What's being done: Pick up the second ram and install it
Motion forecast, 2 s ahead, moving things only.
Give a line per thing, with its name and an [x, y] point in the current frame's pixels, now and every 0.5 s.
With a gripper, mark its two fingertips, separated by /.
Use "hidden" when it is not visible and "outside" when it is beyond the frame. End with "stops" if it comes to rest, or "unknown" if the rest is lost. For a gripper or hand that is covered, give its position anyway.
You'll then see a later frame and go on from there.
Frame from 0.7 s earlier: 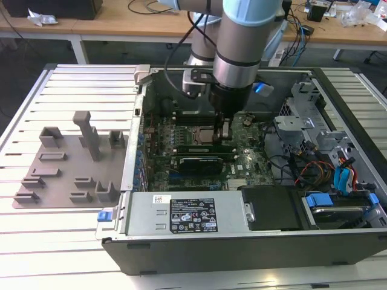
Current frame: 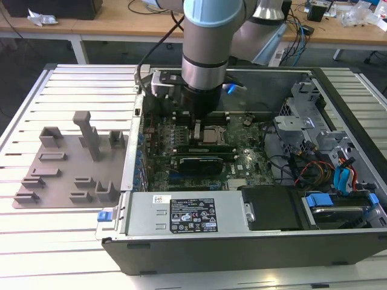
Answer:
gripper: [188, 151]/[188, 151] [185, 153]/[185, 154] [191, 150]/[191, 150] [205, 150]/[205, 150] [209, 138]/[209, 138]

